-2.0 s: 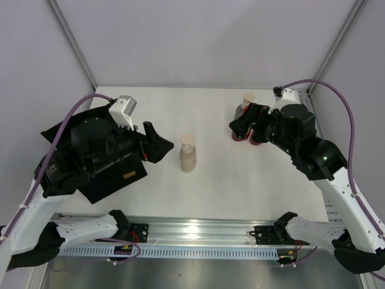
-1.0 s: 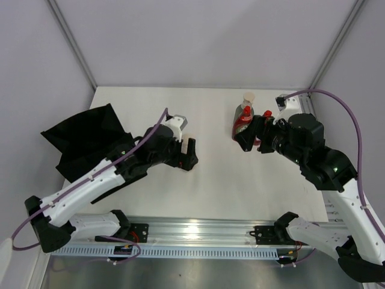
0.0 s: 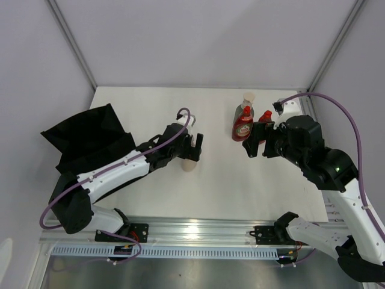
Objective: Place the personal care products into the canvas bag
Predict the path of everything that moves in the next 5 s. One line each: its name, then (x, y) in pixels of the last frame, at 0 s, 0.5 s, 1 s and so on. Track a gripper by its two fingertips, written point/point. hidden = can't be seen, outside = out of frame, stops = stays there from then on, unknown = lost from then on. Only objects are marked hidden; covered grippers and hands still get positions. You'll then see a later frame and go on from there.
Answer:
beige pump bottle: (188, 155) (189, 155) (191, 157) (182, 157) (168, 125) (121, 100) (93, 112) (99, 134) (105, 143) hidden hidden
robot's left gripper: (180, 145)/(200, 151) (184, 143)/(201, 148) (188, 141)/(197, 143) (179, 142)/(188, 144) (158, 106)/(169, 107) (99, 83)/(113, 82) (63, 98)/(77, 94) (81, 120)/(93, 116) (91, 129)/(101, 125) (97, 139)/(106, 135) (98, 140)/(110, 135)
robot's right gripper: (244, 142)/(268, 139) (246, 143)/(270, 139) (249, 144)/(273, 140) (246, 144)/(270, 140) (238, 140)/(261, 137) (235, 138)/(257, 134) (234, 139)/(256, 135) (236, 143)/(258, 138) stops

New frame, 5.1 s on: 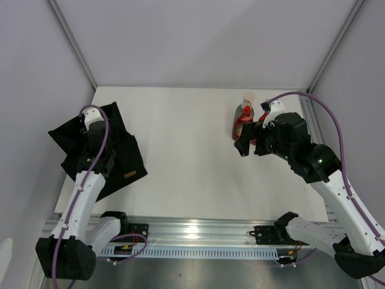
red soap bottle with white label: (261, 129) (261, 129) (261, 129) (261, 129) (261, 129) (261, 131) (260, 138) (258, 141) (250, 145) (226, 152) (196, 159)
robot's left gripper: (97, 139)/(110, 133) (94, 135)/(112, 127) (91, 118)/(112, 105) (138, 121)/(160, 117) (140, 138)/(161, 137) (137, 142)/(159, 141) (137, 142)/(158, 141) (137, 144)/(158, 144) (133, 148)/(154, 147) (133, 157)/(155, 156) (133, 161)/(154, 160)
robot's right gripper: (236, 143)/(258, 139) (235, 142)/(257, 138) (247, 109)/(271, 112) (263, 109)/(283, 116) (262, 110)/(279, 116) (262, 117)/(273, 120) (266, 125)/(274, 127) (254, 131)/(270, 134) (255, 132)/(266, 134) (201, 152)/(213, 151) (179, 151)/(197, 149)

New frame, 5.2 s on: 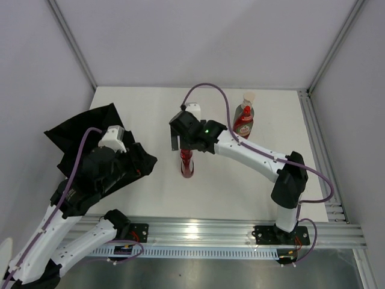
red soap bottle with white label: (187, 161) (187, 161) (187, 161) (187, 161) (187, 161) (184, 160) (179, 151) (161, 135) (118, 126) (90, 130) hidden
robot's left gripper: (135, 159)/(156, 158) (162, 156)/(184, 155) (176, 152)/(196, 151) (176, 152)/(195, 150) (179, 155)/(194, 154) (179, 155)/(190, 154) (173, 150)/(185, 150) (157, 123)/(170, 122) (109, 112)/(124, 109) (65, 111)/(80, 104) (77, 113)/(91, 108)
robot's right gripper: (177, 144)/(197, 142) (225, 96)/(245, 102) (246, 100)/(265, 108) (248, 101)/(268, 109) (251, 101)/(271, 109) (254, 101)/(274, 109) (253, 103)/(273, 111) (250, 102)/(269, 110) (248, 102)/(267, 110) (246, 105)/(264, 114) (248, 112)/(267, 120)

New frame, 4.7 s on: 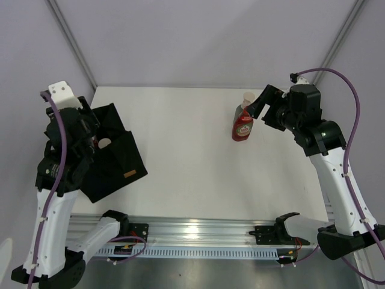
red soap bottle with green logo: (242, 125) (242, 125) (242, 125) (242, 125) (242, 125) (242, 125) (242, 125) (242, 125) (242, 125) (241, 125) (230, 128)
robot's left gripper: (71, 114)/(85, 109) (75, 123)/(87, 117) (80, 139)/(91, 132) (84, 148)/(95, 141) (85, 148)/(95, 142) (81, 148)/(95, 137) (80, 136)/(99, 120) (103, 126)/(125, 115) (120, 136)/(143, 132) (121, 141)/(143, 138) (123, 143)/(145, 142)
robot's right gripper: (248, 108)/(266, 117) (249, 112)/(268, 120) (248, 113)/(267, 120) (248, 113)/(267, 120) (249, 112)/(268, 120) (252, 107)/(271, 115) (251, 103)/(269, 112) (247, 100)/(267, 104) (238, 110)/(257, 110) (240, 114)/(250, 113) (224, 115)/(232, 113)

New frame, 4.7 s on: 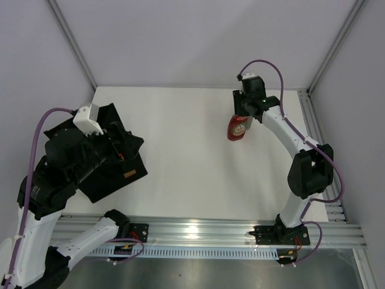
red soap bottle with green logo: (238, 125) (223, 131) (209, 137) (209, 137) (209, 137) (207, 137) (199, 125) (158, 94) (97, 102) (86, 125) (94, 131)
robot's left gripper: (120, 141)/(142, 139) (130, 144)/(151, 145) (157, 131)/(178, 133) (192, 123)/(211, 128) (204, 122)/(221, 129) (207, 128)/(218, 132) (198, 127)/(206, 130) (156, 75)/(168, 75) (73, 86)/(87, 81) (77, 104)/(88, 99) (77, 117)/(86, 111)
robot's right gripper: (236, 112)/(244, 111) (215, 119)/(222, 116) (206, 122)/(224, 116) (249, 94)/(270, 98) (255, 100)/(277, 104) (258, 100)/(280, 105) (256, 101)/(277, 105) (249, 102)/(269, 108) (245, 103)/(264, 109) (244, 104)/(263, 110) (245, 106)/(264, 112)

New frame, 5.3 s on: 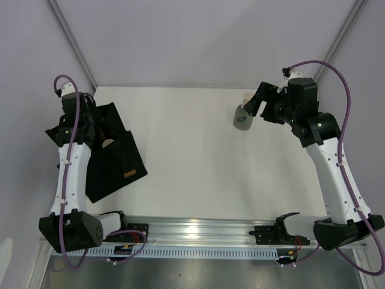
red soap bottle with green logo: (97, 134) hidden hidden hidden hidden hidden hidden hidden hidden (99, 152) (99, 152)
robot's left gripper: (86, 120)/(96, 114) (91, 118)/(101, 113) (93, 117)/(102, 113) (89, 123)/(99, 118) (83, 127)/(93, 122) (76, 135)/(85, 129) (82, 138)/(91, 132) (91, 144)/(100, 139) (89, 145)/(102, 138) (79, 129)/(99, 116) (97, 119)/(115, 105)
robot's right gripper: (245, 107)/(264, 112) (244, 108)/(264, 113) (245, 109)/(264, 114) (244, 109)/(263, 115) (244, 111)/(262, 117) (242, 112)/(261, 117) (242, 113)/(260, 118) (241, 113)/(260, 118) (241, 112)/(259, 117) (239, 112)/(258, 115) (246, 90)/(266, 91)

